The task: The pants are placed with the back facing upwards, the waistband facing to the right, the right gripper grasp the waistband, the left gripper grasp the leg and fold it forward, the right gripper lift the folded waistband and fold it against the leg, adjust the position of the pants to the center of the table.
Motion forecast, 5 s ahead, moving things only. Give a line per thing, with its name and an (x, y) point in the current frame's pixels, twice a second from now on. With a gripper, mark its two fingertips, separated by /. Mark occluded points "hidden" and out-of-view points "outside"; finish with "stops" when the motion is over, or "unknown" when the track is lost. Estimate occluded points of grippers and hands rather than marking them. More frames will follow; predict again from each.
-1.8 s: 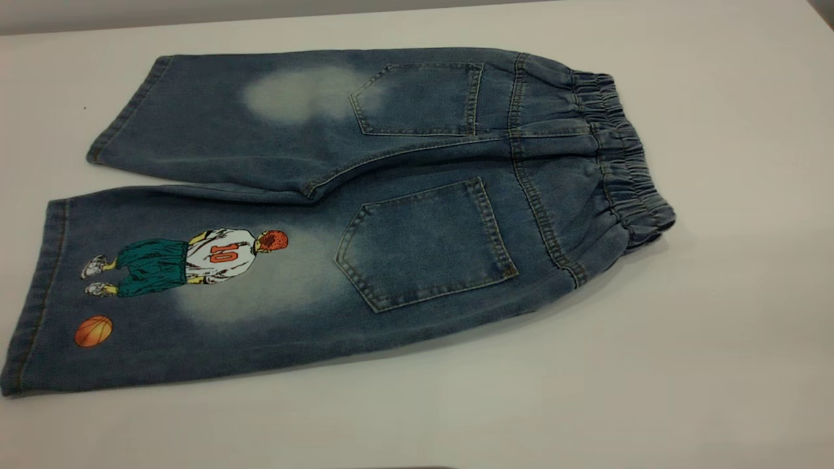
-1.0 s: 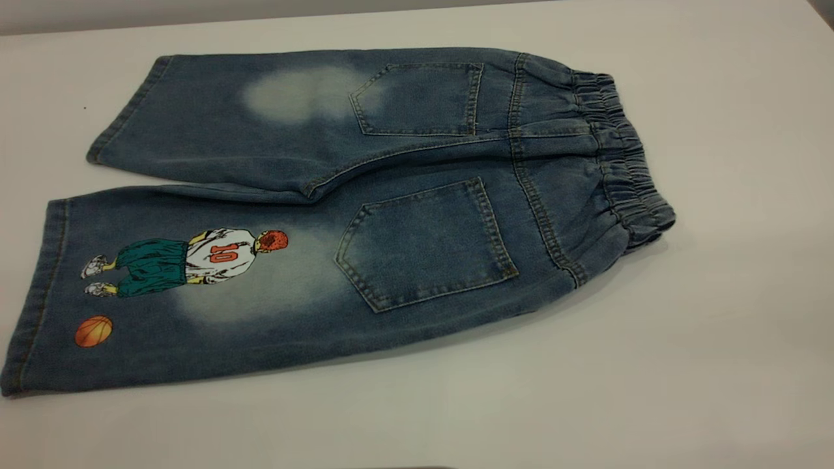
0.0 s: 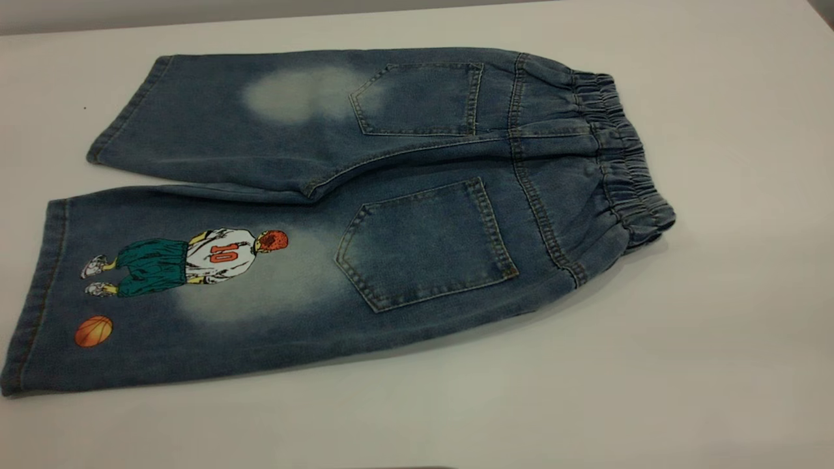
robot's left gripper: outside outside outside outside outside outside outside/(38, 1) outside/(46, 194) (8, 326)/(63, 321) outside/(7, 344) (10, 376)/(67, 367)
robot's right gripper: outside outside outside (697, 91)/(757, 125) (627, 171)/(676, 208) (611, 203)/(656, 235) (619, 217)/(623, 221) (611, 215)/(614, 217) stops

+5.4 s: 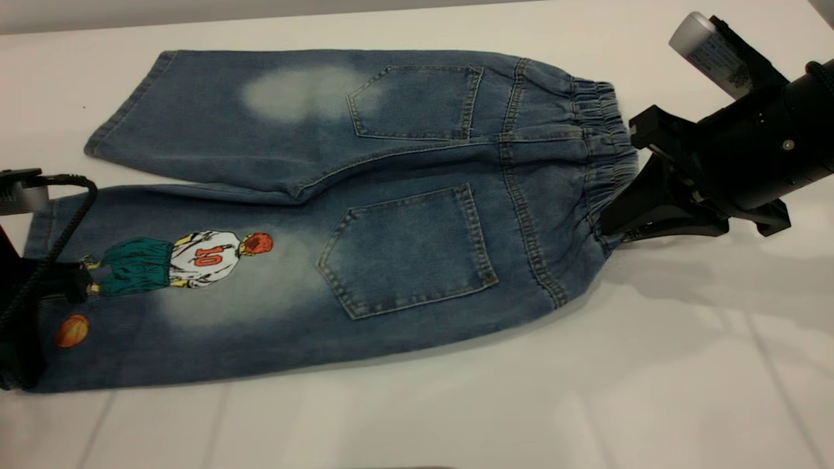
blue denim pants: (328, 216) (333, 165) (338, 114) (348, 100) (364, 96) (387, 88) (401, 84) (401, 86) (401, 86) (385, 86) (382, 87)
robot's left gripper: (37, 375)/(55, 372) (26, 214)/(32, 213) (29, 71)/(35, 70) (98, 73)/(103, 71) (170, 44)/(174, 44) (177, 36)/(187, 37) outside (207, 28)/(249, 34) (241, 39)/(282, 45) (269, 81)/(308, 86) (322, 112)/(359, 119)
robot's right gripper: (609, 221)/(611, 223) (646, 176)/(649, 179) (651, 33)/(654, 35) (622, 35)/(624, 37) (613, 24)/(615, 26) (632, 21)/(640, 26) outside/(655, 14) (614, 20)/(651, 45) (614, 61)/(650, 73) (593, 76)/(626, 90) (577, 72)/(604, 91)

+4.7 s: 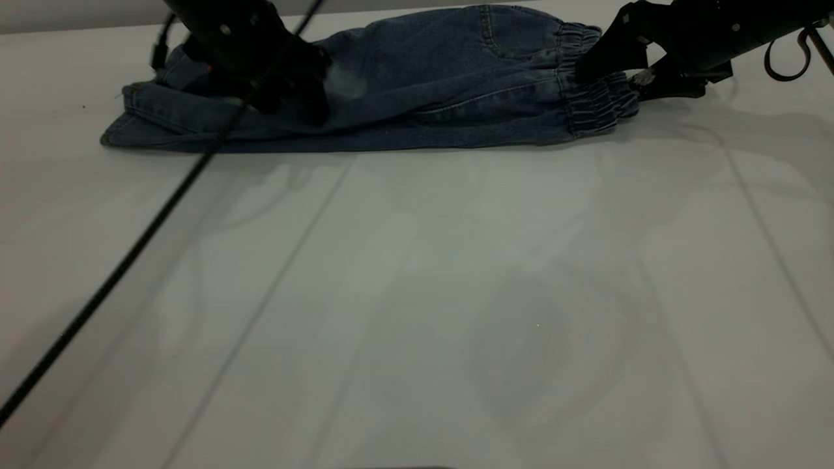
blue denim pants: (377, 86) (384, 87) (373, 89) (404, 76) (396, 77) (382, 80) (377, 79) (372, 78) (359, 82) (340, 85) (293, 86)
robot's left gripper: (291, 102)/(328, 108) (336, 112)/(372, 120) (341, 113)/(378, 121) (335, 57)/(372, 67) (239, 23)/(279, 39) (173, 80)/(216, 87) (206, 120)/(248, 122) (296, 117)/(336, 118) (208, 43)/(251, 53) outside outside
robot's right gripper: (583, 77)/(613, 94) (577, 73)/(603, 91) (560, 87)/(563, 89) outside outside outside outside outside outside outside outside

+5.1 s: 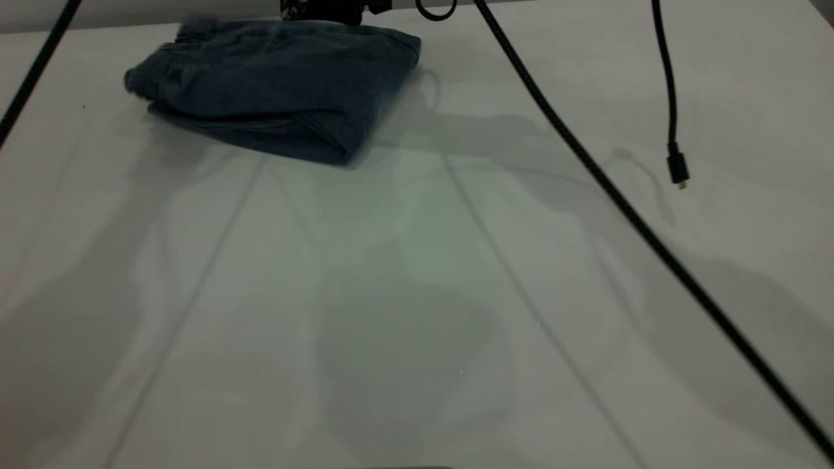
blue denim pants: (281, 86) (282, 86) (283, 88) (287, 89) (334, 91) (358, 95) (373, 98) stops
robot's left gripper: outside outside (266, 64)/(281, 87) (288, 99)/(309, 117) (378, 106)/(405, 124) (355, 27)/(389, 44) outside outside outside outside outside
robot's right gripper: outside/(273, 2) outside outside outside outside outside outside outside outside outside outside

